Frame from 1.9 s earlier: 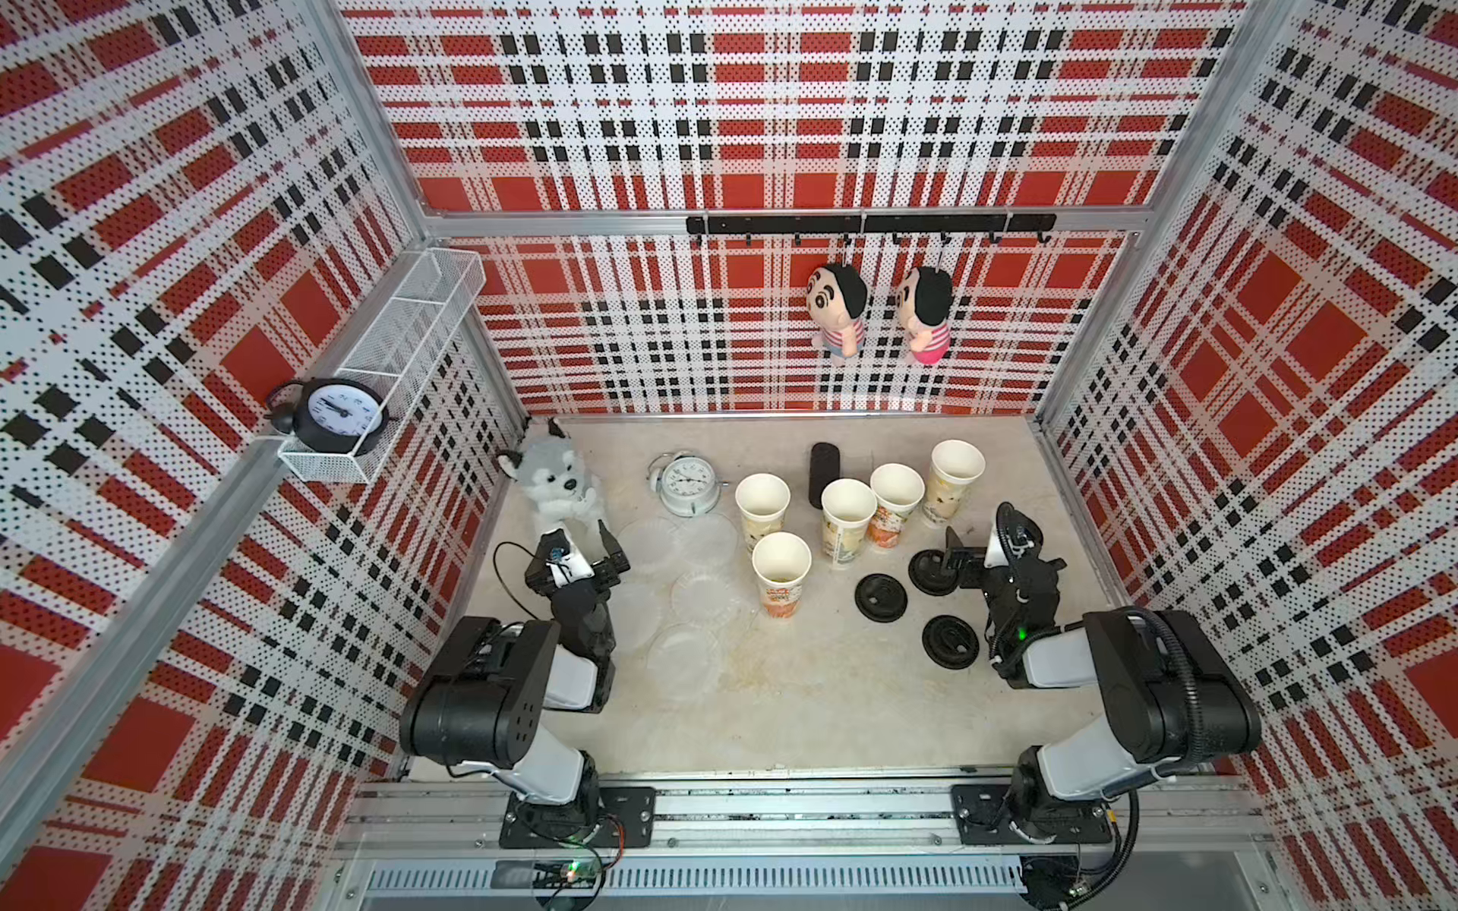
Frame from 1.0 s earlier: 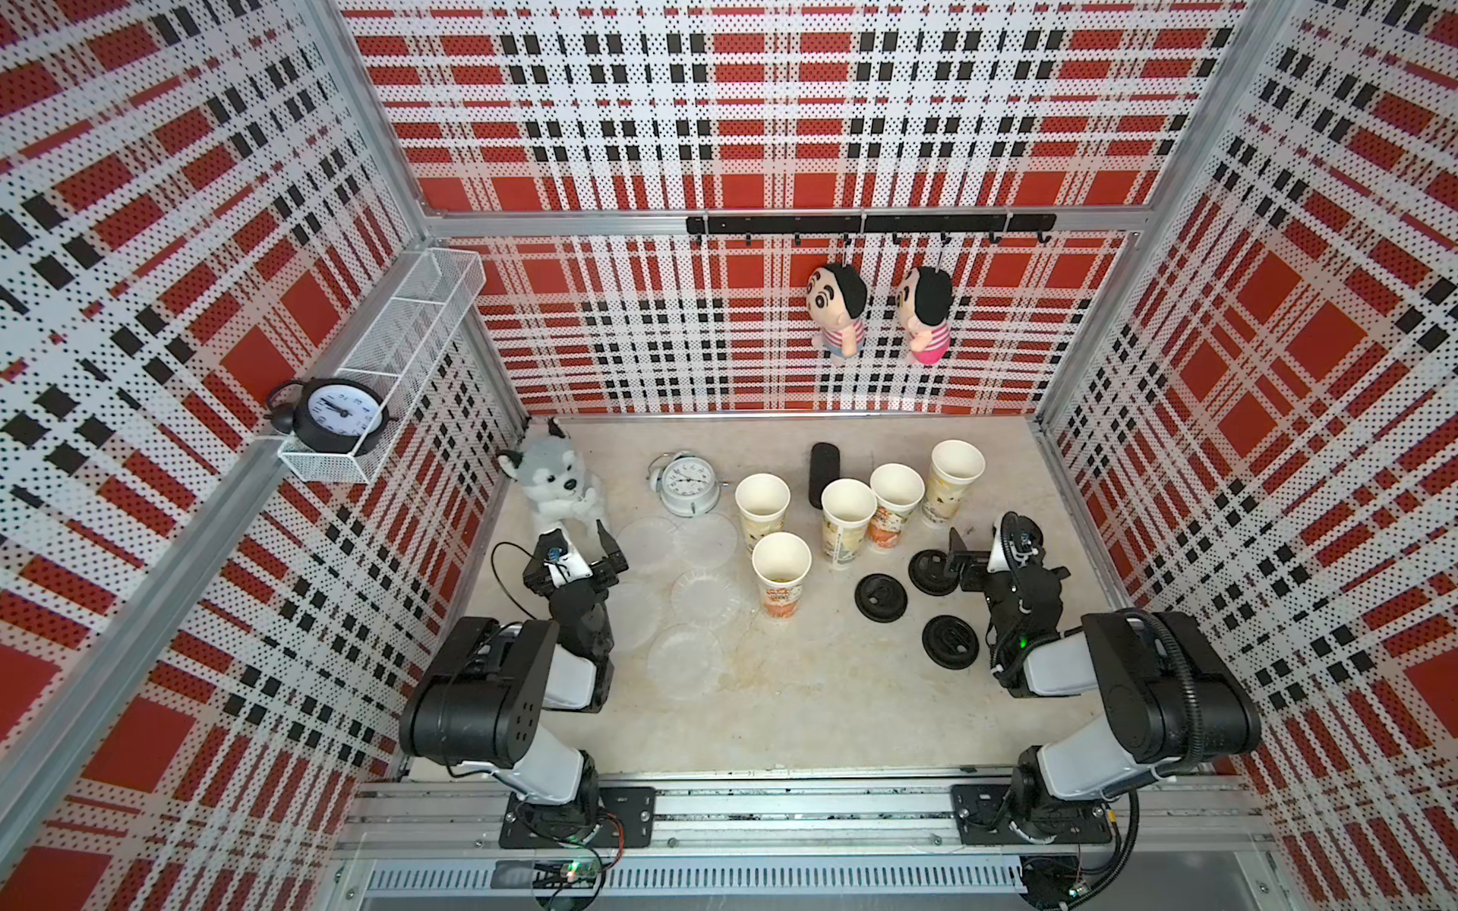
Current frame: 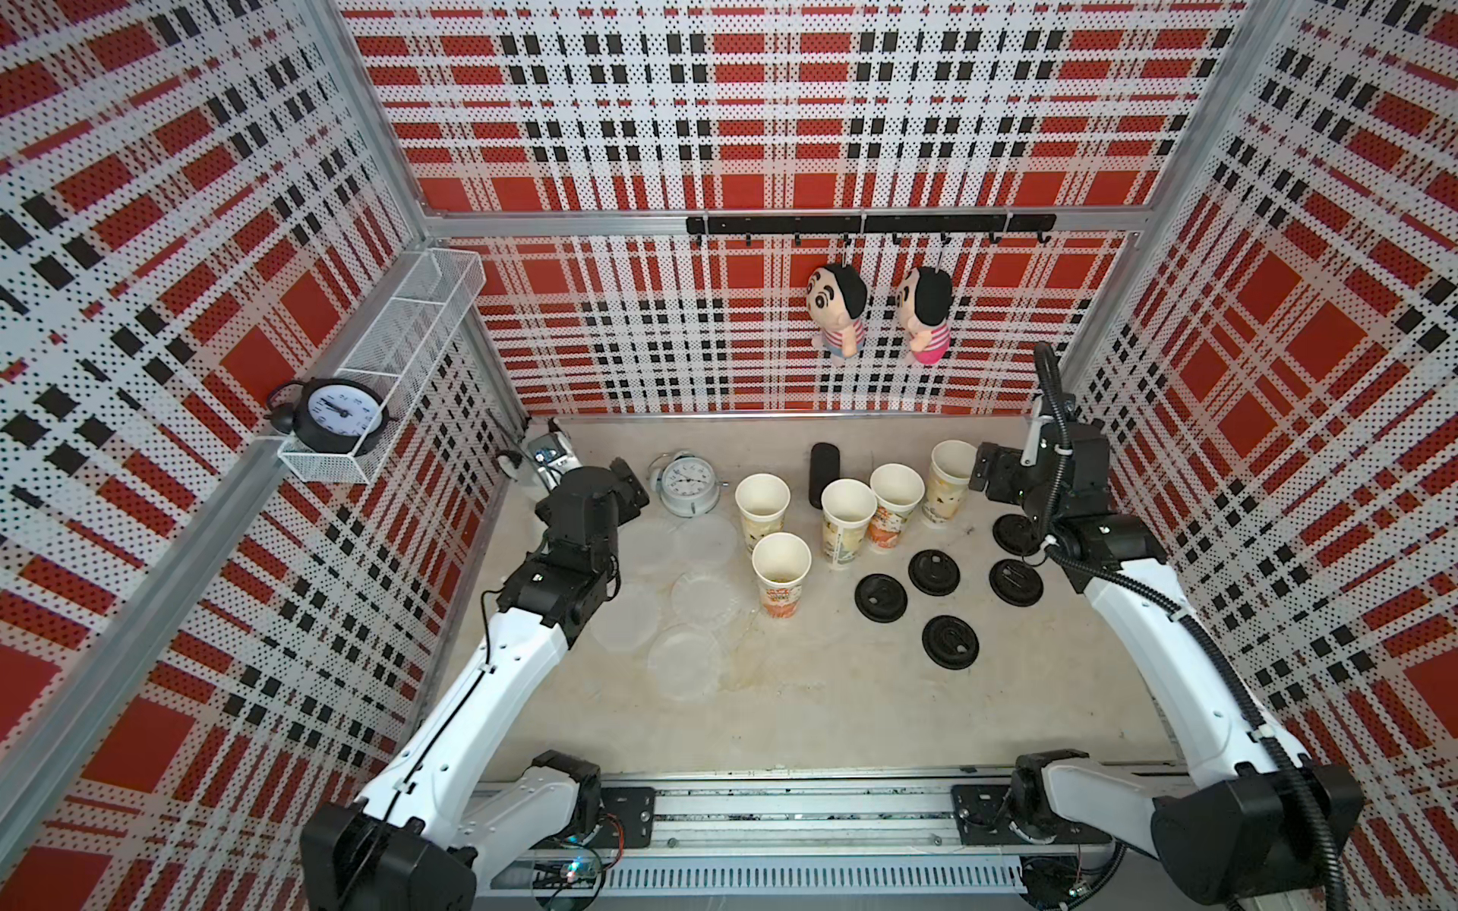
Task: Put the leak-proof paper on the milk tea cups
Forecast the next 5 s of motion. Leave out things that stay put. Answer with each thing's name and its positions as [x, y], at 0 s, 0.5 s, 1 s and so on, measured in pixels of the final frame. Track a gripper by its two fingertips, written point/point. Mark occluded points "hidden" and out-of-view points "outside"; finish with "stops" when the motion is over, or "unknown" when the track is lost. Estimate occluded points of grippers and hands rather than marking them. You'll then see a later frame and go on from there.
translucent round leak-proof paper: [704, 601] [704, 601] [704, 601] [704, 601] [704, 601] [707, 560] [707, 504] [750, 482] [773, 488] stops
robot's left gripper: [568, 489]/[619, 462] [640, 604]/[676, 591] [659, 608]/[689, 597] [669, 607]/[691, 599] [681, 602]/[682, 601] [684, 567]/[685, 566] [688, 455]/[689, 455] [766, 444]/[767, 444] [744, 471]/[745, 471] [742, 481]/[743, 481] [740, 490]/[741, 489]
robot's right gripper: [984, 449]/[1046, 460] [967, 483]/[1024, 489] [954, 497]/[1007, 501] [953, 500]/[1002, 503] stops

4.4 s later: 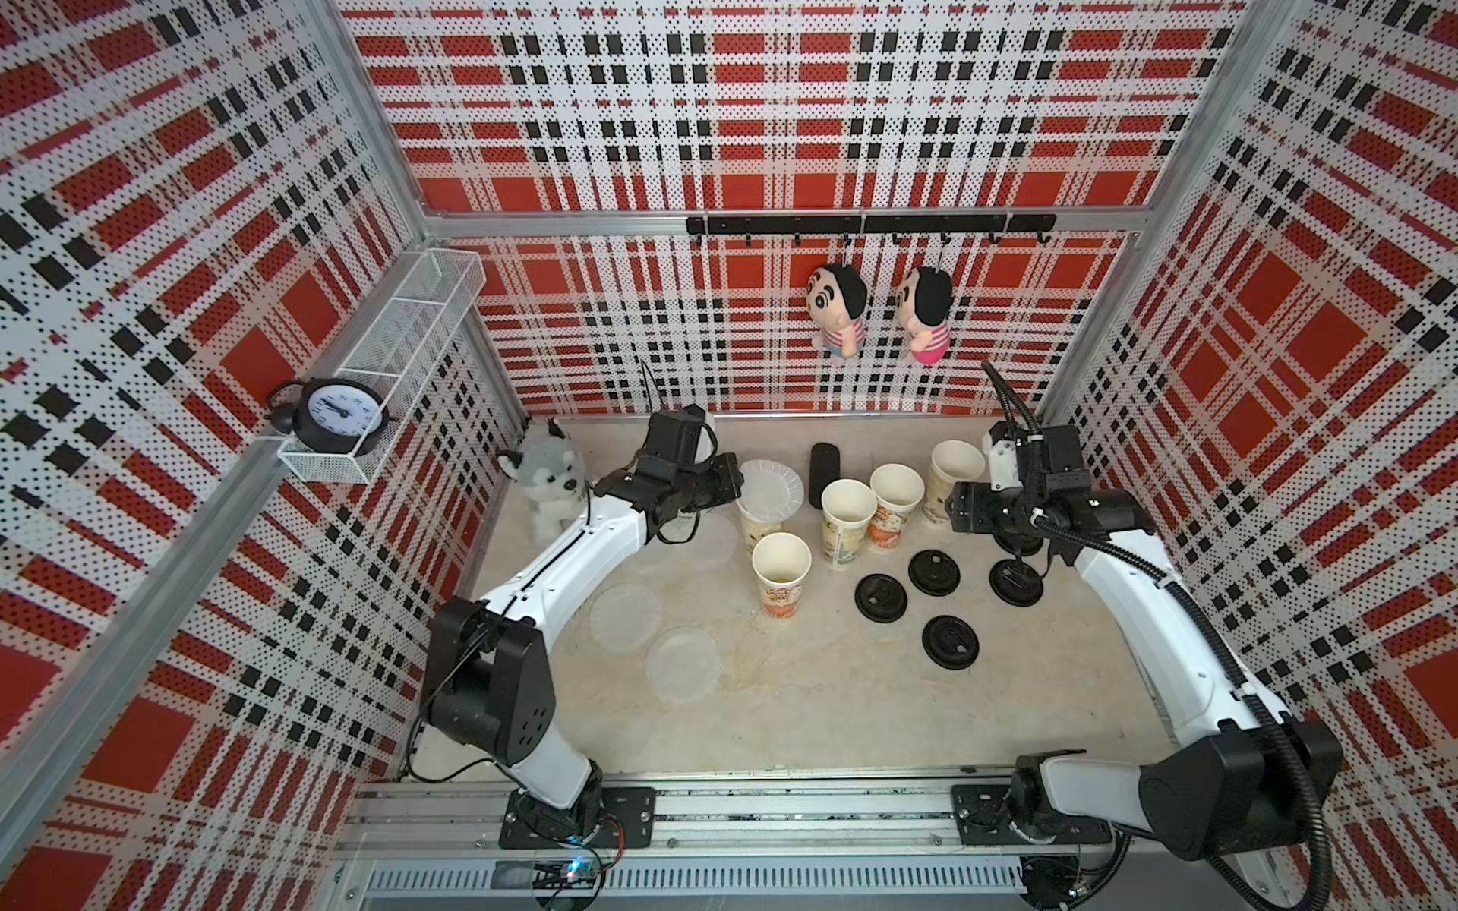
black cup lid: [950, 642] [950, 642] [950, 642] [950, 642] [950, 642] [950, 642] [950, 642] [950, 642] [950, 642] [924, 608] [860, 523]
robot's left gripper: [741, 478]/[742, 478] [741, 489]/[742, 489] [737, 489]/[739, 488] [734, 487]/[735, 487] [721, 490]/[746, 483] [676, 457]/[725, 446] [667, 459]/[719, 451] [667, 461]/[720, 452] [667, 462]/[720, 453] [666, 461]/[719, 453] [655, 466]/[709, 456]
robot's right gripper: [947, 504]/[991, 506] [947, 504]/[991, 506] [946, 504]/[992, 506] [946, 504]/[992, 506] [945, 504]/[994, 506] [936, 579]/[987, 587] [928, 631]/[982, 642] [925, 628]/[974, 640] [930, 635]/[976, 648] [934, 627]/[978, 640] [899, 502]/[946, 502]

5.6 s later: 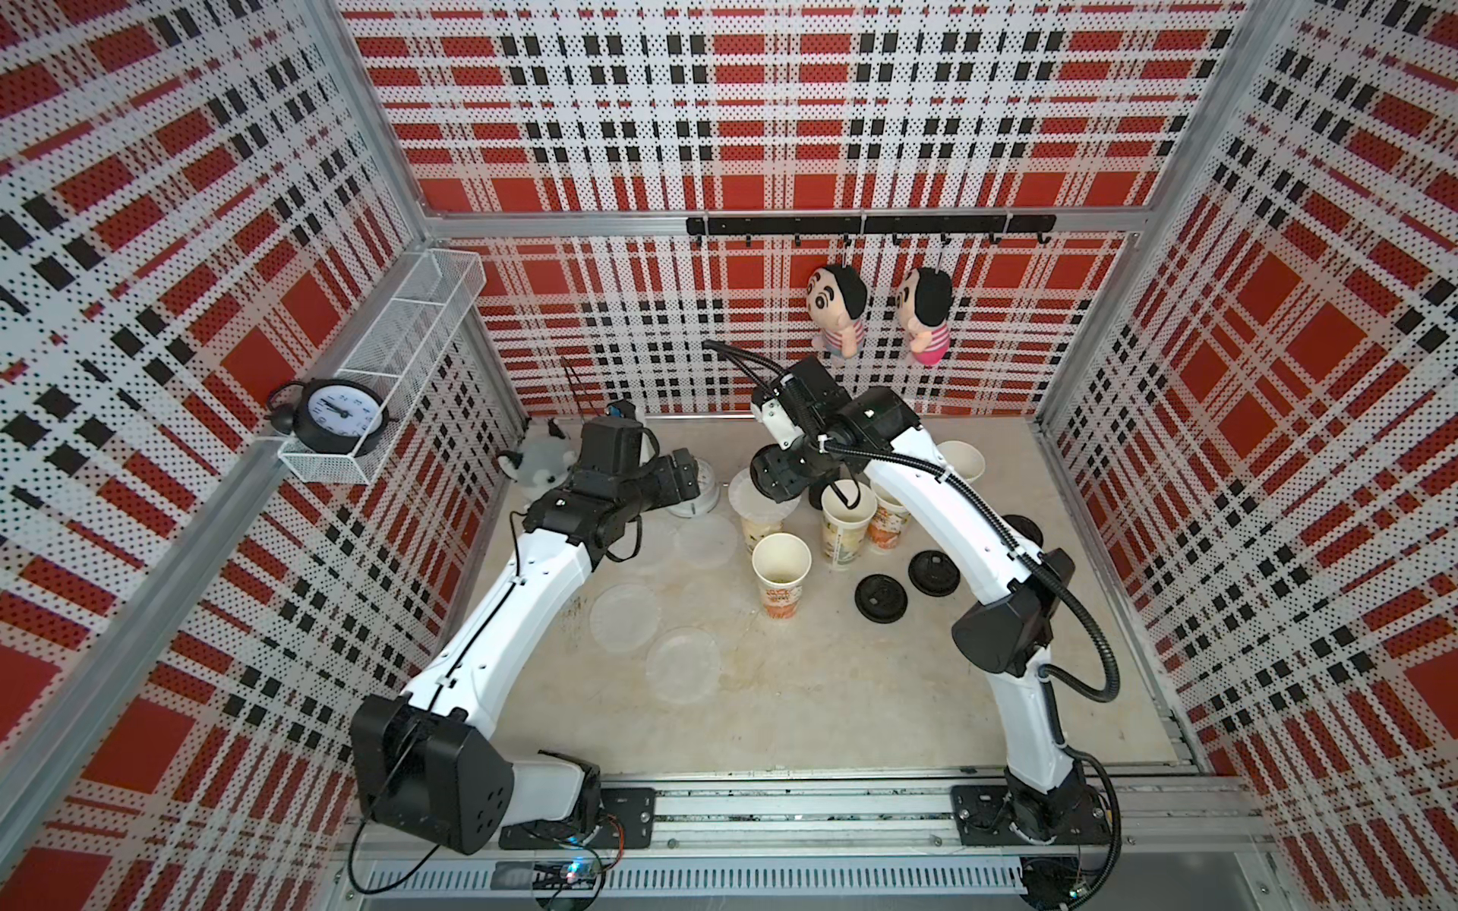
robot's left gripper: [642, 477]/[694, 465] [638, 483]/[690, 470] [638, 485]/[690, 471] [638, 485]/[690, 471] [639, 486]/[690, 472] [668, 475]/[718, 468] [709, 463]/[758, 467] [724, 474]/[770, 482] stops
robot's right gripper: [766, 479]/[803, 457] [754, 494]/[788, 470] [752, 501]/[786, 476] [750, 499]/[785, 473] [748, 502]/[784, 475] [749, 493]/[792, 470] [848, 466]/[898, 459] [847, 484]/[895, 479] [846, 484]/[893, 479] [843, 484]/[888, 479] [835, 492]/[873, 487]

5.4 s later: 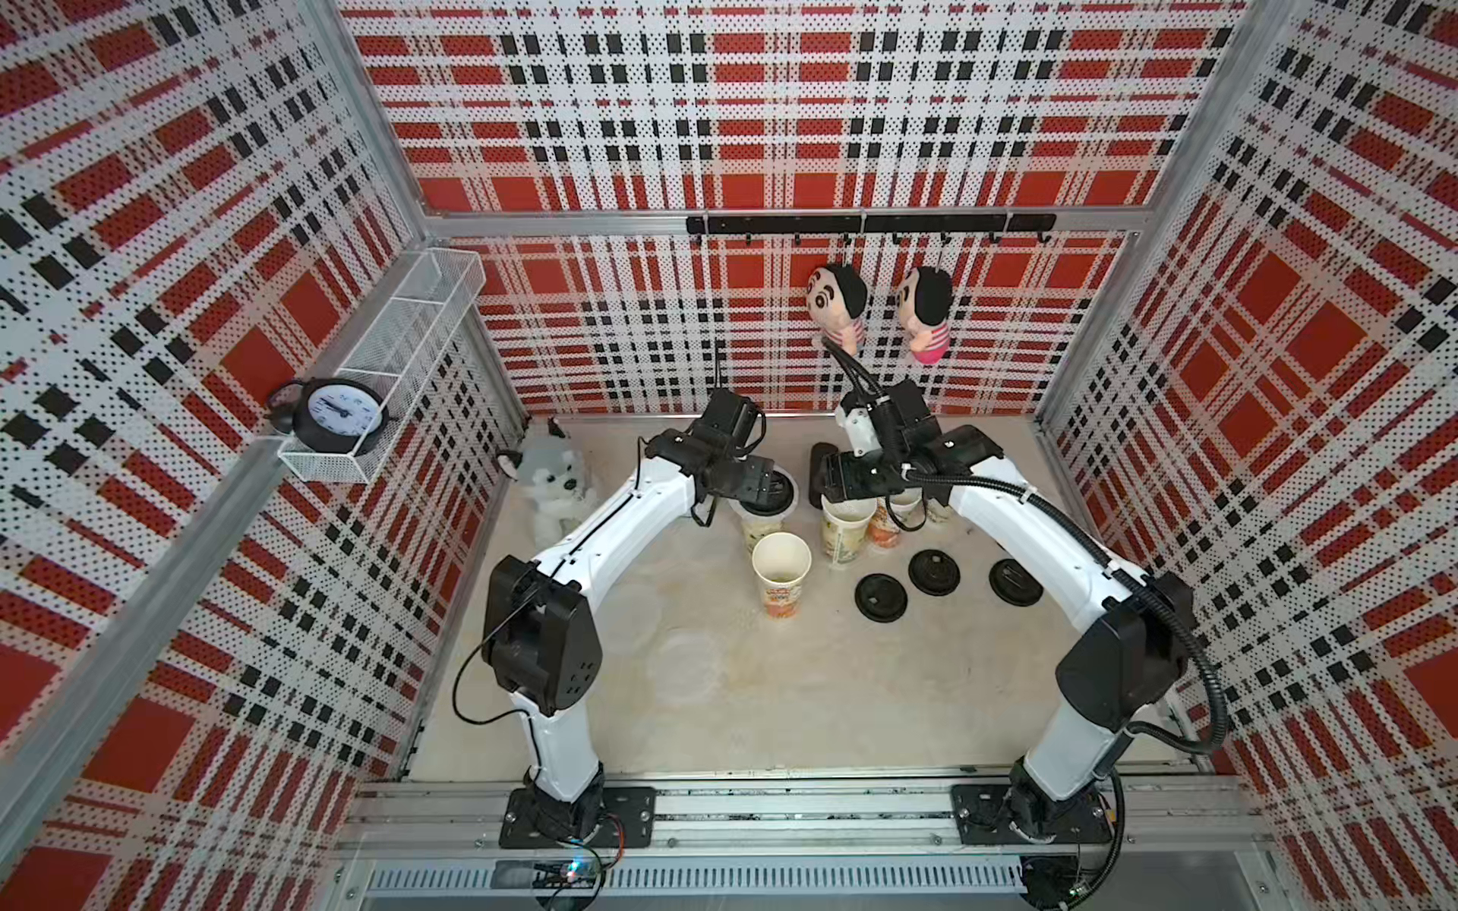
robot's right gripper: [814, 483]/[847, 479] [794, 476]/[818, 474] [787, 485]/[811, 482] [786, 486]/[810, 484] [785, 487]/[809, 485] [785, 488]/[809, 486] [782, 488]/[800, 487] stops

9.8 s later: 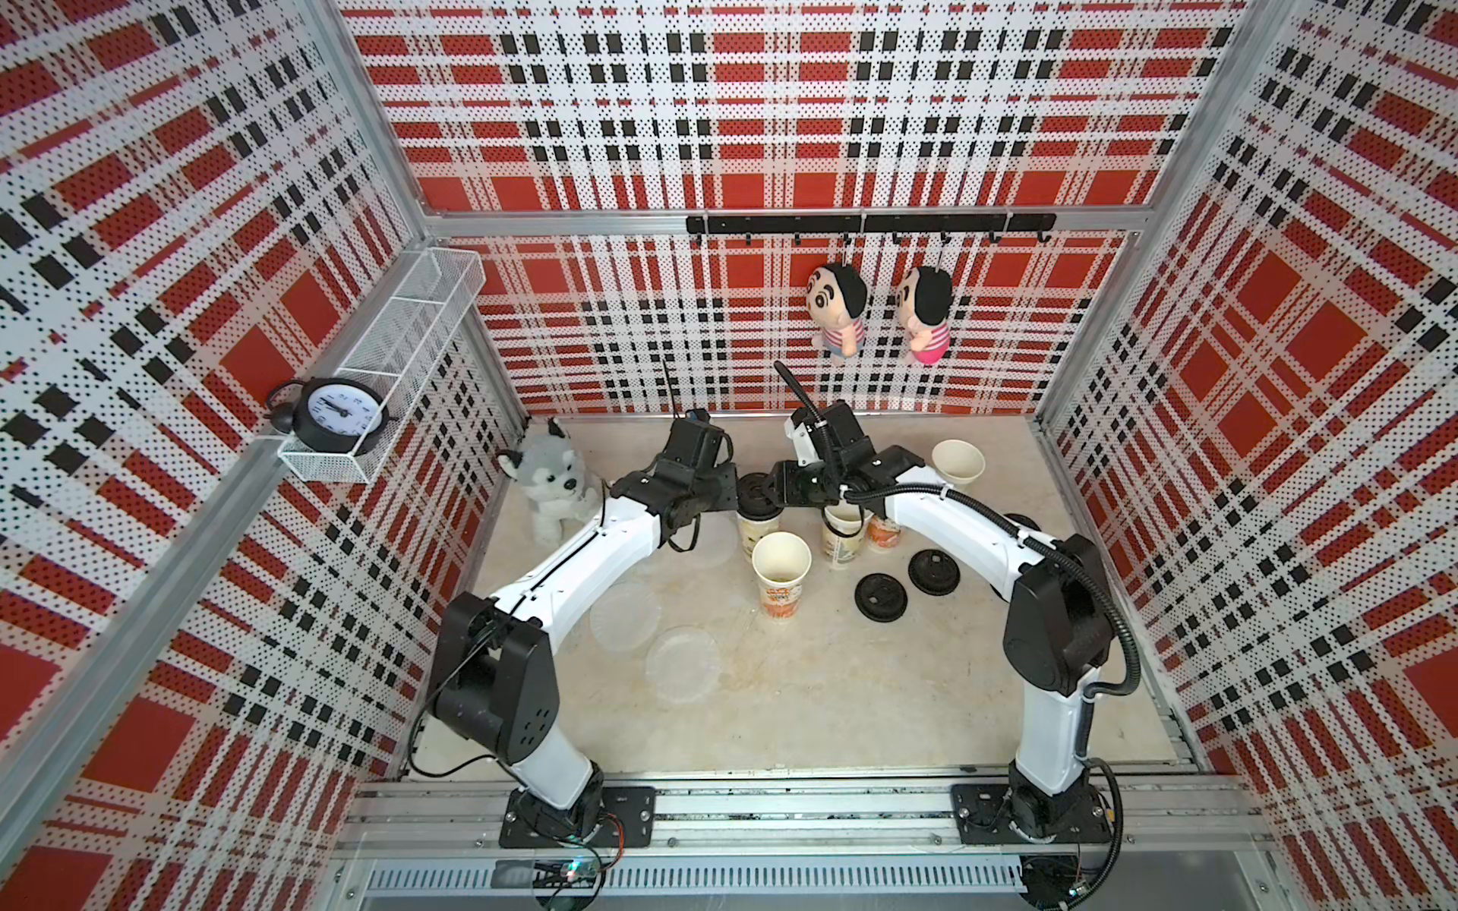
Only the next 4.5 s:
robot's left gripper: [710, 484]/[737, 482] [694, 478]/[725, 476] [669, 500]/[700, 495] [655, 550]/[677, 542] [667, 555]/[688, 547] [685, 563]/[705, 553] [685, 564]/[704, 553] [683, 554]/[695, 547] stops
robot's right gripper: [764, 492]/[783, 492] [763, 488]/[787, 488] [757, 481]/[786, 482] [794, 480]/[824, 481] [810, 503]/[839, 504] [812, 511]/[840, 513] [816, 508]/[844, 510] stops

